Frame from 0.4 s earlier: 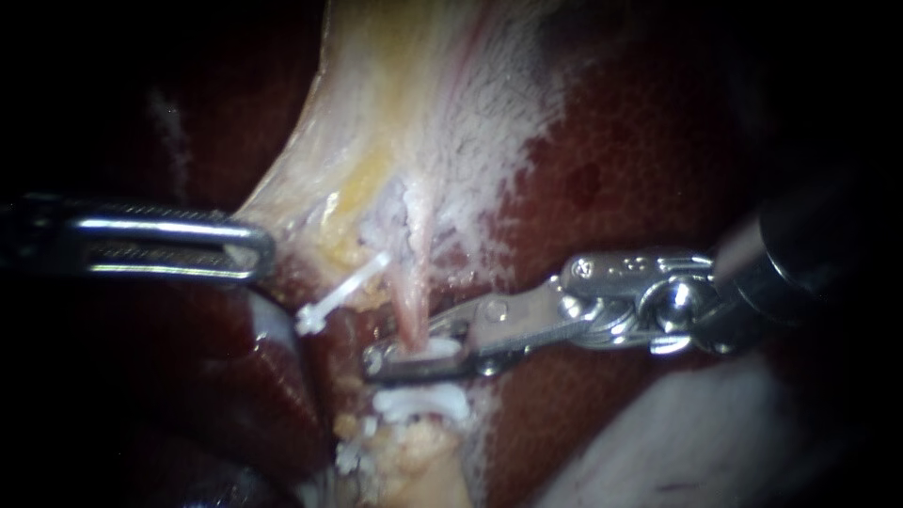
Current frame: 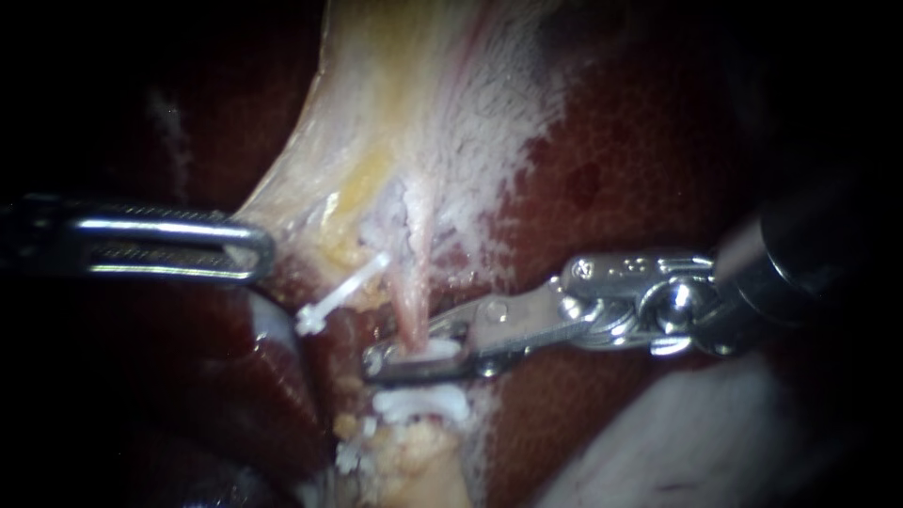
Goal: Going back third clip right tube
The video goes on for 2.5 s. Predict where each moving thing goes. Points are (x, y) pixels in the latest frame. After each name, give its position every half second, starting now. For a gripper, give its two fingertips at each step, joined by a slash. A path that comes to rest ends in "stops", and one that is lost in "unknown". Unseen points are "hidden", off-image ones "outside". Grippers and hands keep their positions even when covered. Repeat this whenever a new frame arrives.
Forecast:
white surgical clip: (418, 354) (432, 344) (432, 342) (422, 344) (428, 339) (433, 334)
left gripper: (268, 241)/(265, 270) (268, 242)/(265, 271) (268, 243)/(265, 271) (267, 244)/(264, 272) (287, 249)/(284, 276) (308, 253)/(305, 279)
right gripper: (372, 350)/(367, 375) (392, 335)/(391, 402) (429, 311)/(429, 401) (478, 282)/(477, 382) (507, 271)/(509, 374) (536, 260)/(541, 366)

